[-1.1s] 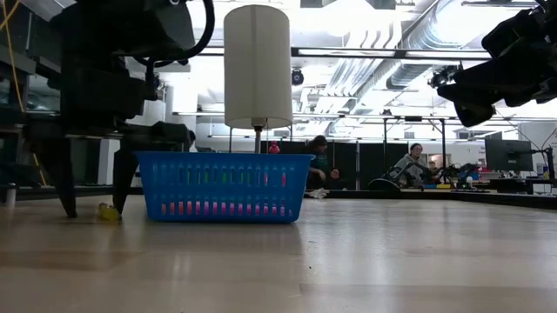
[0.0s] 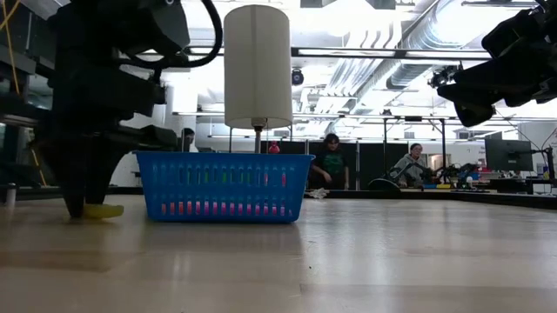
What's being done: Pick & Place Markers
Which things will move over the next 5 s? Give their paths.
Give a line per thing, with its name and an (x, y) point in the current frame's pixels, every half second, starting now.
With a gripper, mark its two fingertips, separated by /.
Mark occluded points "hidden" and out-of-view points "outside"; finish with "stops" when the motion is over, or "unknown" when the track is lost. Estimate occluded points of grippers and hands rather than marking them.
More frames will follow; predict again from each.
yellow marker: (98, 210) (100, 164) (111, 128) (156, 135) (201, 142) (236, 150) (233, 160) (230, 171) (234, 189) (237, 200) (237, 200)
robot's left gripper: (70, 230)/(66, 230) (62, 182)/(59, 182) (102, 125)/(101, 123) (202, 89)/(202, 88) (220, 137)/(220, 137) (217, 161)/(217, 161) (220, 178)/(219, 178) (222, 178)/(221, 178) (226, 178)/(225, 178) (250, 155)/(249, 154) (275, 114)/(276, 111)

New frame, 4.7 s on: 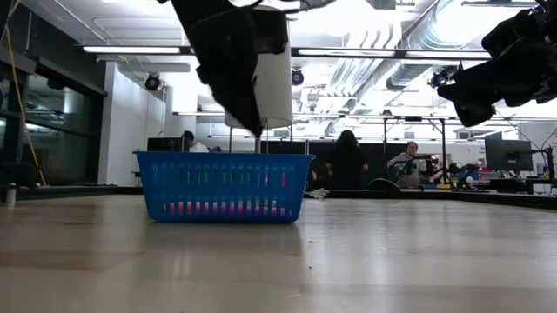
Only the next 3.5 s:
robot's left gripper: (259, 137)/(259, 136) (276, 111)/(277, 107) (233, 96)/(232, 91) (175, 88)/(173, 81) (143, 68)/(140, 61) (144, 66)/(141, 59) (132, 76)/(126, 69) (131, 79)/(126, 72)

